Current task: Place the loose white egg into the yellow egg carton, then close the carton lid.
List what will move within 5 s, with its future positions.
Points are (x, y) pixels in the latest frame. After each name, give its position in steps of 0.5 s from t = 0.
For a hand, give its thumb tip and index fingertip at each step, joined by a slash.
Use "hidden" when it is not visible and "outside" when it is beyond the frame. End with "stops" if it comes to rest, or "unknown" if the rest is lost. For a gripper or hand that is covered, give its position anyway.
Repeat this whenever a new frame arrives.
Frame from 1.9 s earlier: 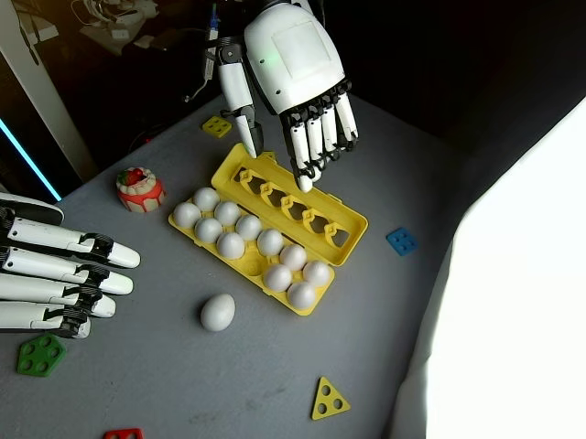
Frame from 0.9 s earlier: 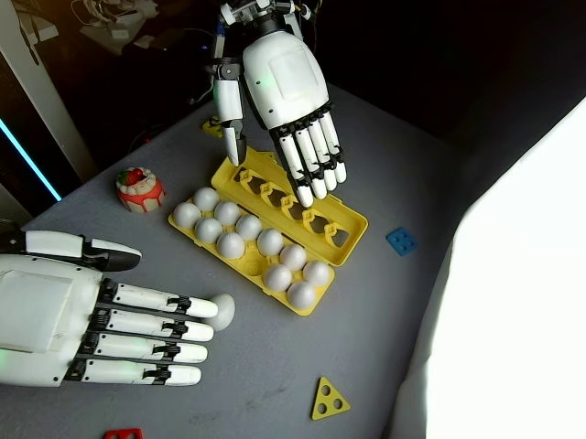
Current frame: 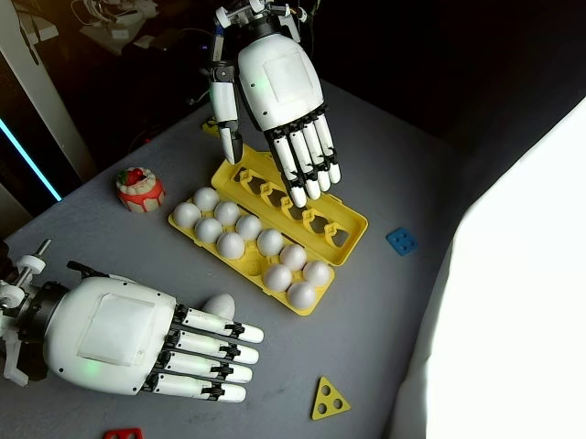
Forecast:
white egg: (218, 312) (218, 312) (218, 312) (218, 312) (218, 312) (218, 312) (218, 312) (218, 312) (227, 286) (232, 264) (237, 251)
left robot hand: (165, 298)/(263, 336) (183, 300)/(265, 319) (192, 303)/(269, 315) (199, 305)/(269, 312) (202, 306)/(260, 313) (205, 307)/(251, 314) (206, 308)/(244, 313) (207, 306)/(242, 313) (214, 276)/(253, 288) (221, 251)/(258, 270) (228, 236)/(261, 259)
right robot hand: (234, 164)/(300, 206) (238, 163)/(305, 205) (244, 161)/(313, 200) (247, 159)/(315, 198) (250, 159)/(318, 198) (253, 158)/(320, 198) (255, 158)/(324, 197) (258, 158)/(326, 197) (260, 158)/(328, 196) (265, 158)/(333, 195) (269, 157)/(336, 194)

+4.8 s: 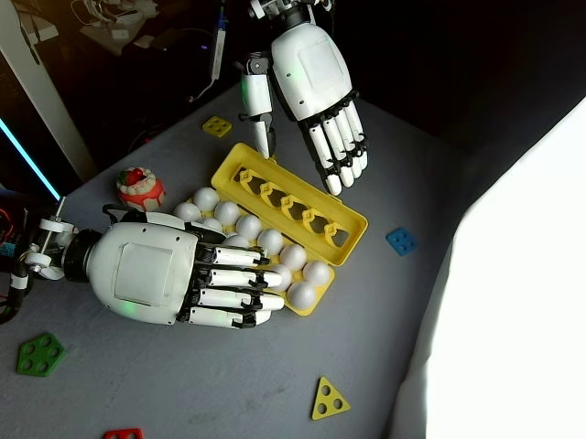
white egg: (234, 253) (241, 248) (248, 250) (250, 246) (254, 262) stops
left robot hand: (225, 238)/(260, 261) (232, 232)/(264, 257) (241, 235)/(271, 259) (242, 230)/(273, 255) (250, 224)/(300, 261) (248, 210)/(308, 269) (221, 233)/(276, 285) (181, 257)/(232, 306) (132, 278)/(180, 332) (111, 286)/(160, 345) (113, 281)/(165, 342)
right robot hand: (268, 157)/(336, 194) (269, 157)/(337, 194) (268, 157)/(336, 194) (270, 157)/(339, 193) (270, 158)/(339, 194) (272, 157)/(341, 192) (282, 151)/(348, 181) (282, 150)/(336, 177) (282, 154)/(317, 179) (294, 158)/(321, 176) (284, 170)/(309, 183)

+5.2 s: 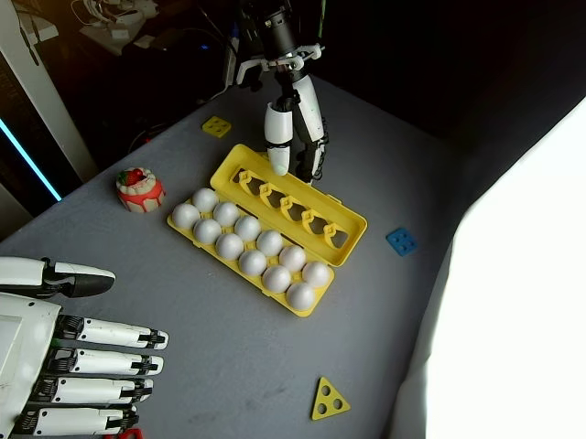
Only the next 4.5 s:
white egg: (253, 262) (249, 266) (242, 274) (241, 275) hidden hidden hidden hidden hidden hidden
yellow egg carton: (267, 230) (265, 232) (264, 239) (261, 241) (255, 247) (250, 253) (244, 260) stops
left robot hand: (114, 280)/(167, 341) (118, 266)/(171, 327) (120, 257)/(175, 316) (119, 258)/(173, 316) (120, 256)/(174, 316) (120, 255)/(175, 316) (121, 253)/(176, 316) (121, 256)/(175, 316) (121, 256)/(175, 316) (122, 254)/(168, 315)
right robot hand: (280, 175)/(305, 186) (276, 179)/(299, 187) (277, 179)/(302, 197) (260, 174)/(294, 200) (221, 177)/(259, 208) (182, 181)/(225, 216) (143, 185)/(190, 224) (143, 184)/(189, 223) (175, 185)/(220, 225) (232, 180)/(278, 214)

